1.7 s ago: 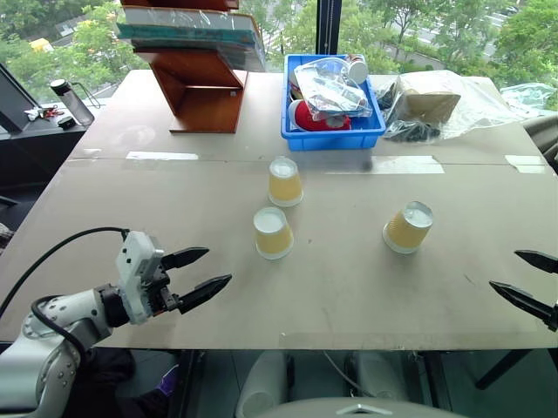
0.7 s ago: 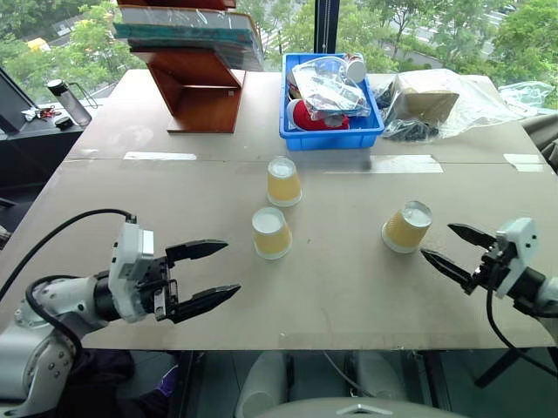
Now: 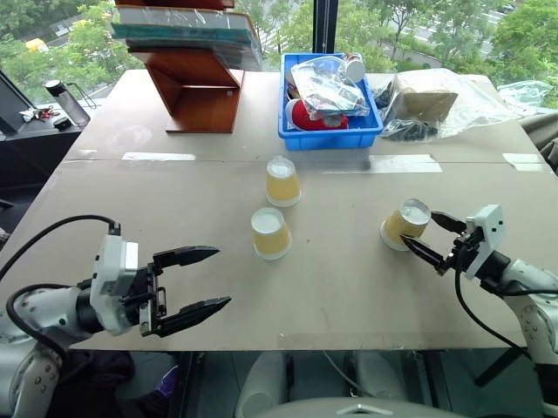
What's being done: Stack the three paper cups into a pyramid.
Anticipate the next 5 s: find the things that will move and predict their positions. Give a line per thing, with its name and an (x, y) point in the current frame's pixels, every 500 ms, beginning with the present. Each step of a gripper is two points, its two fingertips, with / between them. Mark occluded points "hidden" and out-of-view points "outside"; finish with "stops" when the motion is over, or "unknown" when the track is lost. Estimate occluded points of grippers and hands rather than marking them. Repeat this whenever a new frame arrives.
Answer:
yellow paper cup: (405, 225) (389, 234) (373, 243) (359, 254) (352, 253) (350, 247) stops
yellow paper cup: (273, 233) (273, 233) (273, 233) (273, 233) (273, 233) (273, 233) (273, 233) (273, 233) (287, 238) (304, 244) (312, 249)
left gripper: (220, 251)/(231, 298) (219, 252)/(231, 298) (218, 254)/(231, 299) (216, 256)/(231, 299) (216, 257)/(232, 299) (222, 245)/(242, 283) (239, 224)/(262, 258) (264, 211)/(287, 243) (281, 215)/(300, 247) (300, 222)/(316, 253) (312, 226)/(323, 259)
right gripper: (427, 213)/(400, 235) (403, 218)/(381, 243) (379, 222)/(362, 251) (362, 232)/(347, 263) (354, 229)/(340, 265) (361, 216)/(349, 262) (389, 213)/(378, 265) (408, 225)/(398, 280) (408, 229)/(395, 284) (407, 232)/(391, 285) (406, 233)/(389, 286)

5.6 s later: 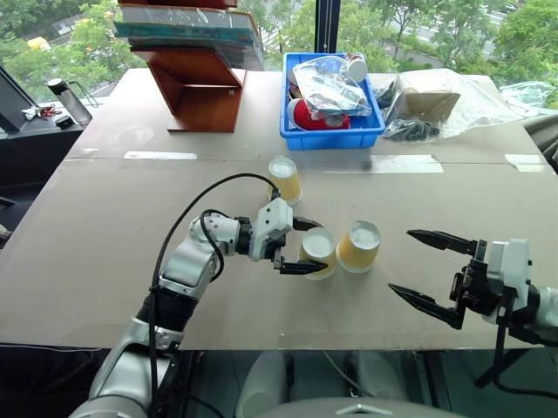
yellow paper cup: (284, 182) (284, 182) (284, 182) (284, 182) (284, 182) (286, 180) (287, 179) (289, 179) (319, 164) (363, 209) (356, 216)
left gripper: (323, 227)/(329, 266) (283, 207)/(297, 240) (271, 207)/(289, 238) (286, 219)/(302, 251) (273, 202)/(293, 229) (263, 170)/(287, 192) (273, 163)/(295, 181) (281, 169)/(298, 180) (310, 160)/(323, 167) (357, 196)/(369, 214) (354, 202)/(363, 222)
right gripper: (406, 232)/(388, 284) (406, 230)/(388, 282) (407, 230)/(390, 281) (408, 231)/(391, 282) (408, 228)/(390, 279) (407, 226)/(389, 277) (408, 229)/(390, 279) (415, 215)/(393, 264) (429, 199)/(404, 245) (454, 216)/(425, 258) (459, 218)/(429, 260)

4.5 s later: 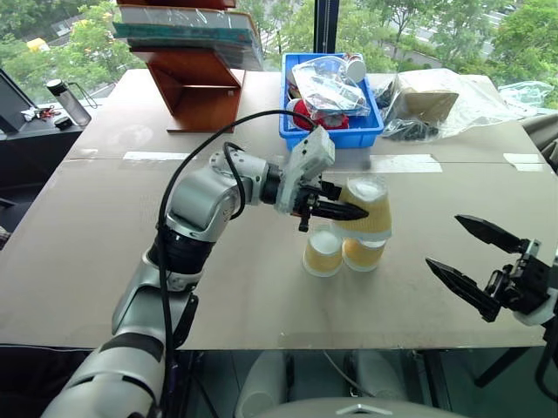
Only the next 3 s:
yellow paper cup: (363, 209) (356, 216) (356, 218) (358, 218) (357, 215) (356, 221) (362, 227)
left gripper: (357, 196)/(369, 214) (354, 202)/(363, 222) (355, 203)/(364, 224) (357, 204)/(365, 224) (356, 200)/(364, 220) (356, 202)/(362, 231) (339, 188)/(347, 230)
right gripper: (454, 216)/(425, 258) (459, 218)/(429, 260) (459, 221)/(429, 263) (458, 224)/(428, 266) (457, 226)/(428, 269) stops

